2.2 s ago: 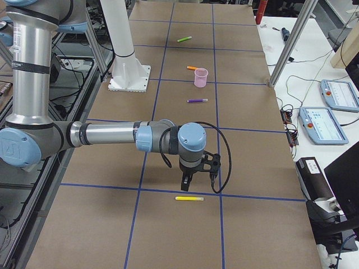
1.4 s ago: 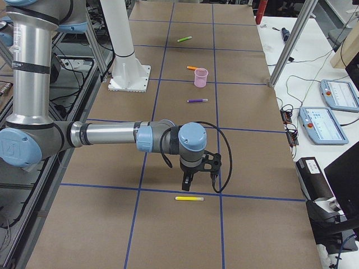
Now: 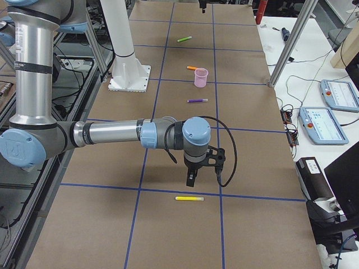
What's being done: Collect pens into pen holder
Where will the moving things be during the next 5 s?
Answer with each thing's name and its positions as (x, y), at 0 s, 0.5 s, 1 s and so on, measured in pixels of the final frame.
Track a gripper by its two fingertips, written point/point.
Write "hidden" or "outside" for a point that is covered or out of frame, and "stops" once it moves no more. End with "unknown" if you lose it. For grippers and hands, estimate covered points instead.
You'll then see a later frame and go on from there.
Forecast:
green marker pen: (185, 39) (185, 39) (185, 39) (185, 39) (185, 39) (185, 39) (185, 39) (184, 39) (184, 39) (184, 39) (195, 30)
robot's left gripper: (201, 10)/(204, 14) (193, 22)/(196, 27) (188, 29)/(192, 35) (187, 33)/(191, 39) (187, 35)/(190, 41) (187, 37)/(189, 40) (187, 37)/(189, 40) (187, 37)/(189, 41) (187, 38)/(189, 40) (188, 38)/(188, 40) (191, 34)/(192, 35)

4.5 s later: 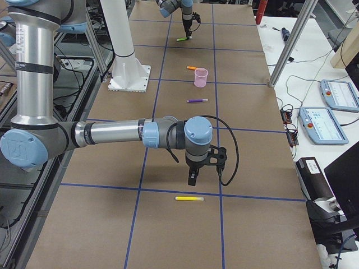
green marker pen: (184, 39) (195, 31) (206, 23) (215, 18) (216, 22) (218, 27) (218, 29) stops
robot's left gripper: (188, 38)/(188, 40) (191, 34)/(192, 35) (207, 22)/(207, 23) (221, 14)/(221, 15) (222, 21)/(222, 22) (223, 25)/(223, 26) (223, 27)/(223, 28) stops
robot's right gripper: (197, 162)/(193, 181) (197, 161)/(194, 181) (197, 161)/(194, 181) (196, 160)/(193, 179) (196, 168)/(195, 186) (199, 189)/(200, 208) (198, 186)/(198, 205) (195, 188)/(195, 206) (196, 189)/(196, 207) (195, 193)/(195, 205) (195, 193)/(195, 205)

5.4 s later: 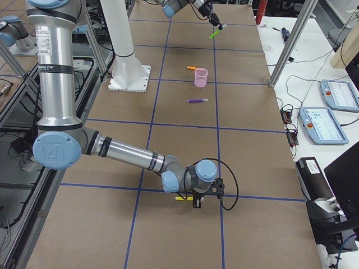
green marker pen: (218, 31) (218, 32) (218, 32) (218, 32) (218, 32) (218, 32) (218, 32) (218, 32) (216, 36) (213, 43) (210, 50)
yellow marker pen: (190, 198) (190, 198) (190, 198) (190, 198) (190, 198) (190, 198) (191, 197) (194, 193) (209, 172) (229, 141) (231, 135)
robot's left gripper: (223, 29)/(223, 30) (223, 29)/(222, 30) (223, 30)/(223, 31) (223, 30)/(222, 31) (223, 30)/(222, 31) (223, 30)/(223, 31) (223, 30)/(223, 31) (223, 30)/(223, 31) (221, 32)/(221, 33) (218, 40)/(218, 41) (216, 54)/(216, 54)
robot's right gripper: (195, 193)/(195, 204) (194, 194)/(194, 204) (194, 194)/(194, 204) (194, 196)/(194, 202) (194, 196)/(194, 203) (194, 197)/(194, 203) (193, 198)/(193, 202) (195, 196)/(195, 199) (210, 175)/(210, 178) (231, 140)/(231, 143) (237, 124)/(238, 127)

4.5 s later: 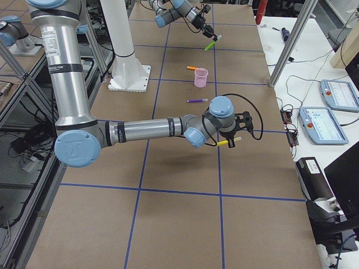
green marker pen: (213, 43) (210, 50) (208, 58) (205, 66) (203, 72) (201, 77) hidden hidden hidden hidden hidden
yellow marker pen: (229, 141) (231, 135) (233, 128) (236, 122) (235, 121) (235, 119) (237, 108) (238, 97) (237, 88) (231, 80) (228, 77)
robot's left gripper: (218, 40)/(218, 41) (216, 53)/(216, 54) (215, 58)/(215, 59) (210, 63)/(209, 64) (208, 67)/(208, 68) (209, 67)/(207, 69) (210, 61)/(206, 65) (217, 51)/(214, 55) (213, 46)/(211, 51) (207, 53)/(206, 59) (204, 62)/(202, 69)
robot's right gripper: (230, 141)/(231, 144) (237, 124)/(238, 127) (238, 121)/(239, 124) (239, 119)/(240, 122) (238, 119)/(239, 122) (238, 117)/(239, 120) (241, 109)/(242, 112) (243, 97)/(245, 100) (239, 83)/(241, 86) (232, 77)/(234, 79) (229, 72)/(231, 74)

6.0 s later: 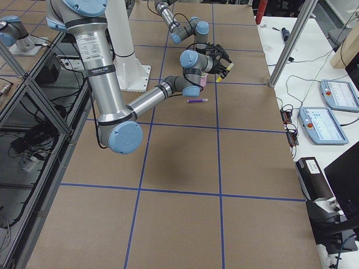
yellow marker pen: (225, 73) (225, 73) (225, 73) (225, 73) (224, 72) (221, 65) (218, 57) (214, 59) (210, 60) (207, 64) (204, 71)
robot's left gripper: (200, 67)/(199, 72) (200, 68)/(199, 72) (200, 69)/(199, 72) (199, 70)/(199, 72) (200, 69)/(199, 71) (208, 57)/(207, 58) (220, 42)/(220, 43) (223, 38)/(223, 39) stops
robot's right gripper: (227, 70)/(228, 72) (227, 70)/(228, 72) (227, 70)/(228, 72) (227, 70)/(228, 72) (226, 69)/(228, 71) (226, 61)/(228, 63) (220, 54)/(222, 56) (214, 54)/(215, 56) (210, 57)/(212, 59) (209, 60)/(210, 62) (208, 64)/(209, 66)

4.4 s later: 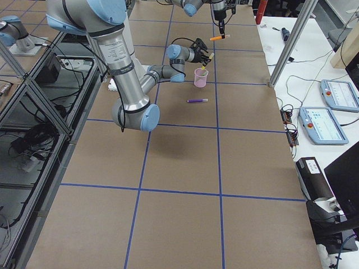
yellow marker pen: (208, 62) (205, 69) (202, 76) (201, 78) (201, 78) (201, 78) hidden hidden hidden hidden hidden
orange marker pen: (220, 38) (220, 37) (220, 37) (223, 35) (226, 32) (222, 38) (219, 39) (216, 40) (214, 40) stops
robot's left gripper: (224, 38)/(224, 39) (224, 39)/(224, 40) (225, 38)/(224, 39) (226, 36)/(226, 37) (230, 32)/(230, 33) (226, 38)/(225, 39) (220, 39)/(220, 40) stops
robot's right gripper: (209, 59)/(211, 61) (208, 64)/(209, 66) (205, 60)/(209, 66) (204, 48)/(210, 58) (210, 51)/(215, 62) (216, 69)/(217, 81) (212, 84)/(212, 95) (208, 90)/(207, 100) (201, 94)/(202, 103) (200, 98)/(201, 106) (200, 99)/(201, 106)

